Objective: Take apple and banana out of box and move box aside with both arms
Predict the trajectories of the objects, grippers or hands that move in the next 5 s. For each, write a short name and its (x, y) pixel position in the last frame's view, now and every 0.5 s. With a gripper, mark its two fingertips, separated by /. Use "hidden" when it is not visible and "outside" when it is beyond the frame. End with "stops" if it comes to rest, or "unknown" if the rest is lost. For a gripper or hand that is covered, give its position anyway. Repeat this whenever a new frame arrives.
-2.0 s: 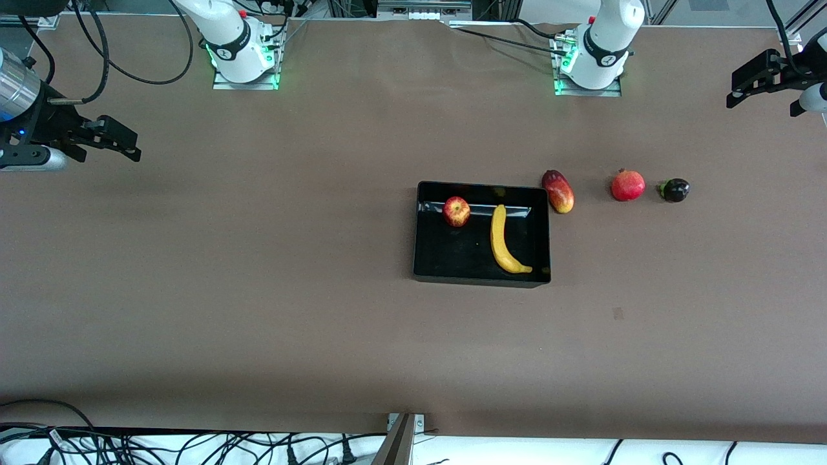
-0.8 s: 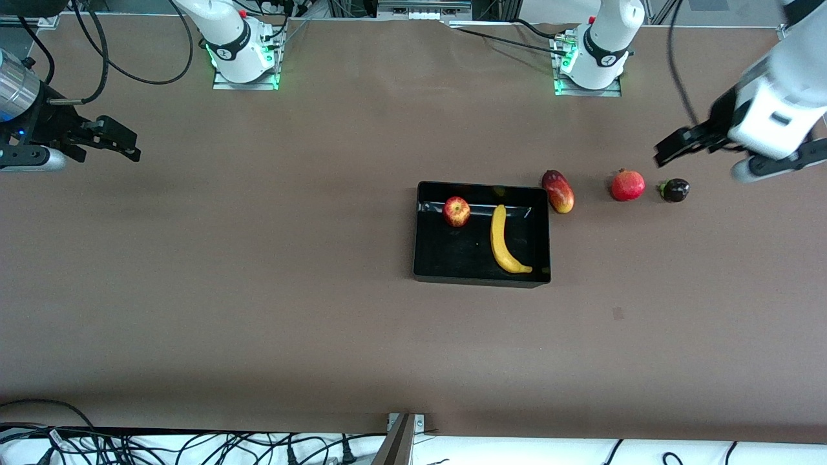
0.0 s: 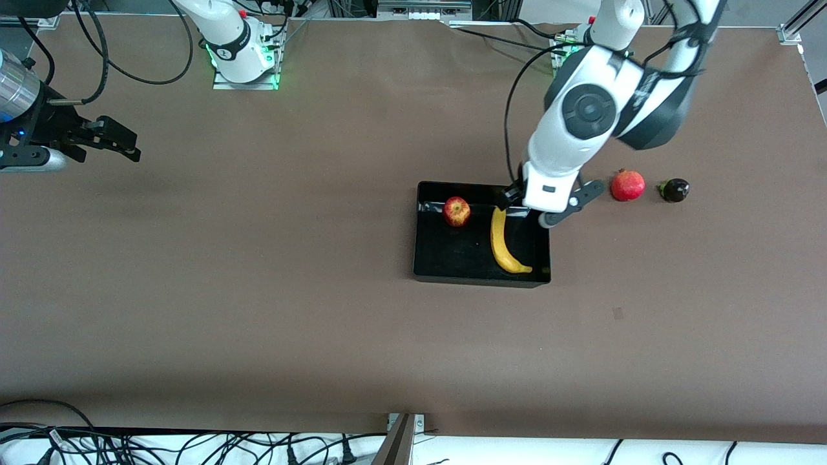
red-yellow apple: (456, 211) (456, 211) hidden hidden hidden hidden (510, 217) (602, 241) (629, 271) (632, 278) (633, 280)
robot's left gripper: (506, 205)/(539, 183) (466, 222)/(493, 200) (447, 223)/(472, 201) (443, 226)/(468, 205) (447, 229)/(465, 213) (455, 230)/(471, 215) (499, 228)/(520, 214) (593, 252)/(618, 245) (623, 285)/(647, 280) (623, 291)/(652, 287) (603, 257)/(640, 247)

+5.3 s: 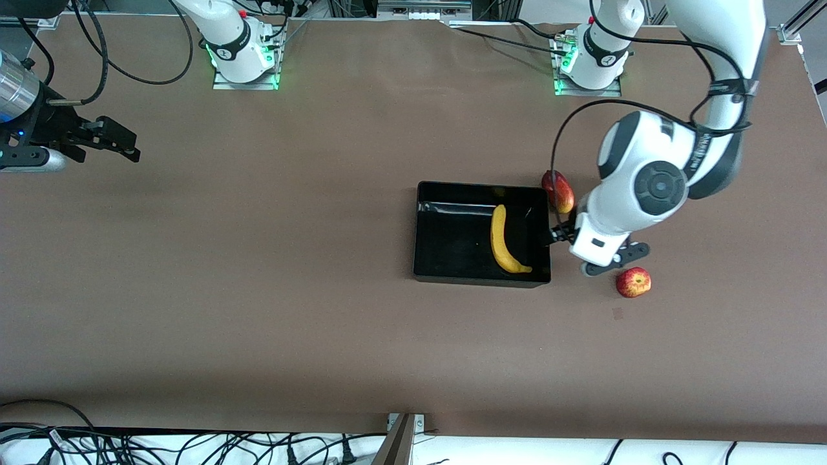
yellow banana: (504, 243) (504, 243) (504, 243) (504, 243) (505, 242) (509, 234) (538, 220) (629, 228) (704, 246) (696, 272) (682, 280)
robot's left gripper: (546, 240)/(582, 226) (506, 253)/(537, 236) (494, 260)/(524, 244) (492, 262)/(520, 246) (496, 259)/(512, 250) (500, 253)/(512, 246) (513, 228)/(527, 222) (593, 230)/(609, 228) (692, 259)/(709, 259) (676, 287)/(692, 288) (665, 289)/(680, 290)
robot's right gripper: (85, 157)/(135, 157) (85, 157)/(135, 157) (85, 157)/(135, 157) (85, 157)/(135, 157) (85, 157)/(135, 157) (85, 157)/(135, 157) (85, 157)/(135, 157) (89, 157)/(139, 157) (192, 187)/(235, 179) (330, 204)/(369, 198) (394, 210)/(430, 208)

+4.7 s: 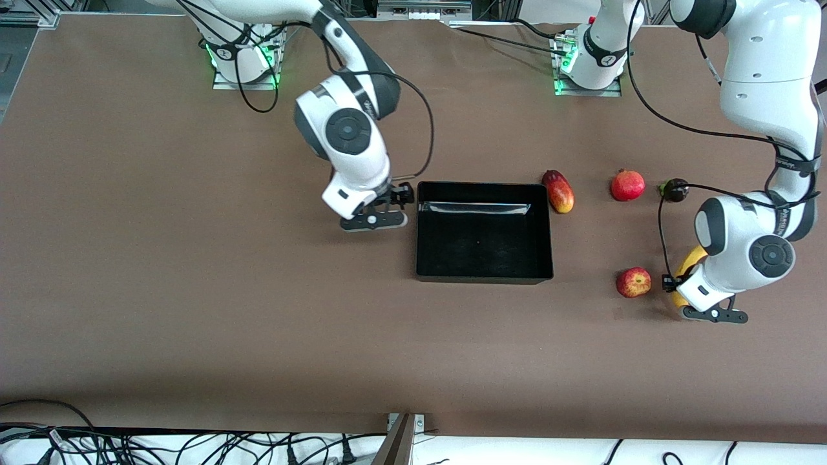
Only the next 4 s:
black rectangular box: (485, 232) (485, 232) (482, 232) (479, 231) (384, 245) (286, 258) (231, 256) stops
robot's left gripper: (669, 290)/(684, 291) (664, 289)/(681, 290) (658, 284)/(695, 288) (675, 259)/(714, 264) (690, 215)/(737, 223) (694, 151)/(748, 156) (726, 134)/(781, 135) (707, 141)/(761, 143) (708, 144)/(763, 146)
robot's right gripper: (364, 210)/(401, 207) (402, 206)/(437, 204) (395, 205)/(428, 204) (404, 207)/(411, 207) (334, 231)/(335, 231) (201, 244)/(202, 244) (169, 232)/(170, 232) (152, 236)/(171, 233) (90, 188)/(136, 177)

